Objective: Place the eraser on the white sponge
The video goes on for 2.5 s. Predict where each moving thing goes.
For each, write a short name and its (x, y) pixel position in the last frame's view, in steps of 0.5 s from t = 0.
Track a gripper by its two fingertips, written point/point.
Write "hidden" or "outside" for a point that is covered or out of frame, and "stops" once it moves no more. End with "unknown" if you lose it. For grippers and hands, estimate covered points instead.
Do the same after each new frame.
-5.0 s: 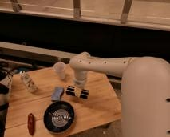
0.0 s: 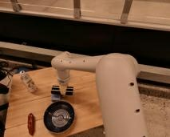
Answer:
black eraser with white stripes: (62, 91) (63, 91) (59, 91) (58, 91) (59, 92) (63, 94)
robot's right gripper: (65, 92)/(65, 91) (65, 93)/(65, 92) (61, 92)/(62, 91) (60, 97)/(62, 89) (60, 99)/(63, 86) (61, 100)/(64, 86)

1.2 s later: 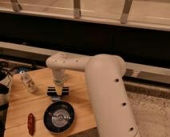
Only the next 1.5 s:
black eraser with white stripes: (58, 91) (58, 92) (60, 92) (63, 94)
robot's right gripper: (60, 94)/(61, 91) (61, 98)/(64, 88) (60, 99)/(64, 86) (61, 100)/(64, 86)

